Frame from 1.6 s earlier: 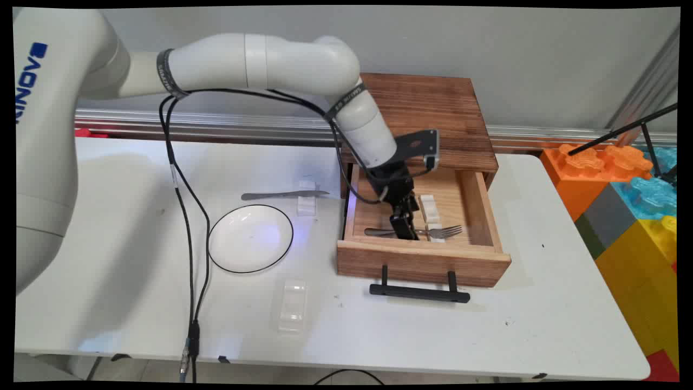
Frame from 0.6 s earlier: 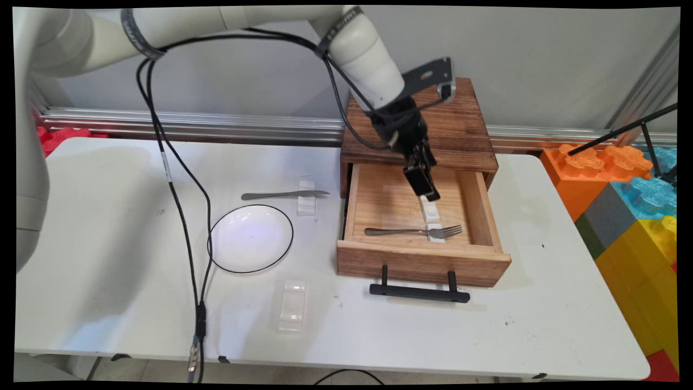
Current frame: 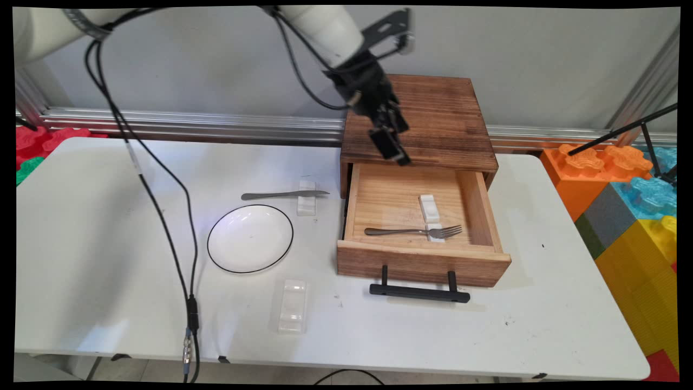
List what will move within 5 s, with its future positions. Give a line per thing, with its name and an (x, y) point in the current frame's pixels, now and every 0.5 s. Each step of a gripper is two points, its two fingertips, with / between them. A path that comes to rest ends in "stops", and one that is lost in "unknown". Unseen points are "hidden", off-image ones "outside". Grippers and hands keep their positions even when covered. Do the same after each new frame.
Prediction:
black two-finger gripper: (405, 163)/(404, 129) (322, 158)/(329, 126) (239, 154)/(253, 122) (175, 169)/(195, 138) (149, 186)/(173, 155) (191, 177)/(208, 147) (233, 171)/(245, 142) (255, 176)/(267, 149) (264, 185)/(278, 160) (269, 193)/(281, 168) (271, 198)/(283, 175)

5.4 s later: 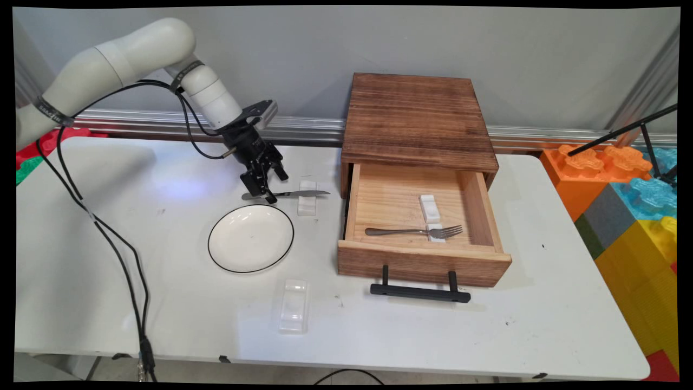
silver table knife: (285, 195) (285, 195) (285, 196) (283, 195) (281, 184) (285, 172) (309, 164) (352, 161) (388, 168) (399, 176) (411, 184)
black two-finger gripper: (273, 202)/(285, 179) (277, 202)/(286, 184) (279, 200)/(281, 194) (277, 200)/(279, 193) (276, 190)/(278, 182) (280, 179)/(283, 171) (303, 172)/(305, 163) (344, 169)/(345, 160) (380, 176)/(381, 167) (393, 184)/(394, 175) (406, 192)/(406, 183)

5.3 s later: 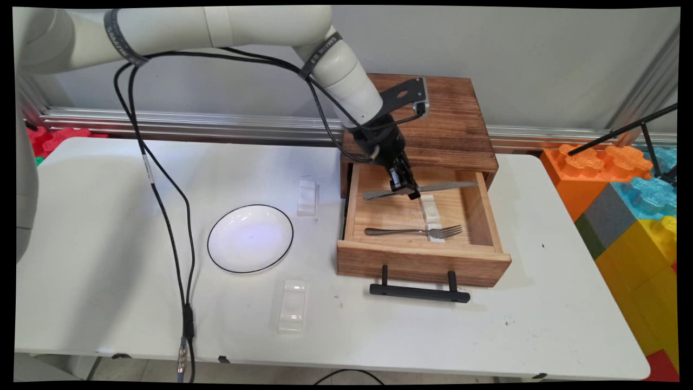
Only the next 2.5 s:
silver table knife: (419, 190) (417, 193) (414, 197) (414, 201) stops
black two-finger gripper: (415, 197)/(415, 188) (411, 201)/(411, 192) (408, 204)/(408, 196) (408, 208)/(408, 200) stops

